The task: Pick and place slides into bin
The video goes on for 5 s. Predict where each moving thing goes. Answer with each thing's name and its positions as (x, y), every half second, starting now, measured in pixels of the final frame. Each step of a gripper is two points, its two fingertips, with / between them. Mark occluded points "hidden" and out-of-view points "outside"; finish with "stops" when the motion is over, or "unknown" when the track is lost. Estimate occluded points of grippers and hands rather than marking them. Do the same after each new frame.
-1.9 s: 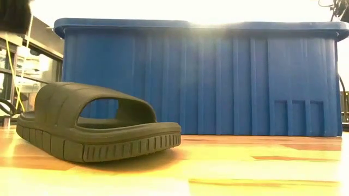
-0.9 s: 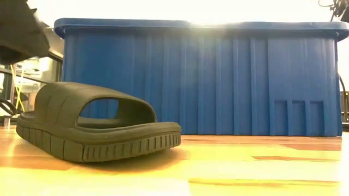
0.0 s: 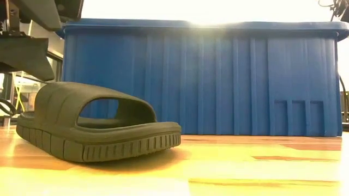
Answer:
dark olive slide sandal: (98, 124) (98, 124) (98, 124) (99, 118) (116, 71) hidden hidden hidden hidden hidden hidden
left gripper: (57, 29)/(50, 79) (68, 47)/(61, 85) (80, 64)/(72, 91) (81, 71)/(78, 80) (100, 39)/(97, 48) outside outside outside outside outside outside

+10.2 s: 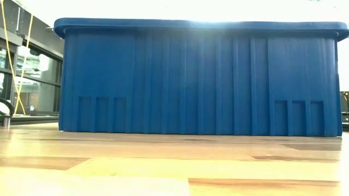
left gripper: outside (158, 8)/(155, 12) (161, 35)/(156, 38) (171, 50)/(165, 53) (174, 57)/(169, 60) (177, 61)/(172, 63) (180, 63)/(174, 65) (183, 64)/(176, 66) (188, 63)/(170, 64) (188, 35)/(174, 37) outside

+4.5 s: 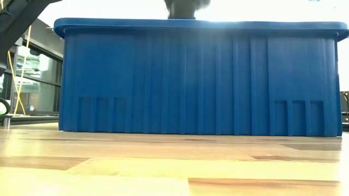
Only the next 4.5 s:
left gripper: (188, 35)/(174, 37) outside outside outside outside (59, 28)/(69, 22) (59, 38)/(68, 31) (60, 42)/(69, 36) (61, 51)/(69, 44) (60, 63)/(69, 57)
right gripper: outside outside outside outside outside (312, 14)/(315, 23) (312, 21)/(317, 25) (312, 22)/(317, 25) (312, 25)/(318, 28) (313, 30)/(320, 34)

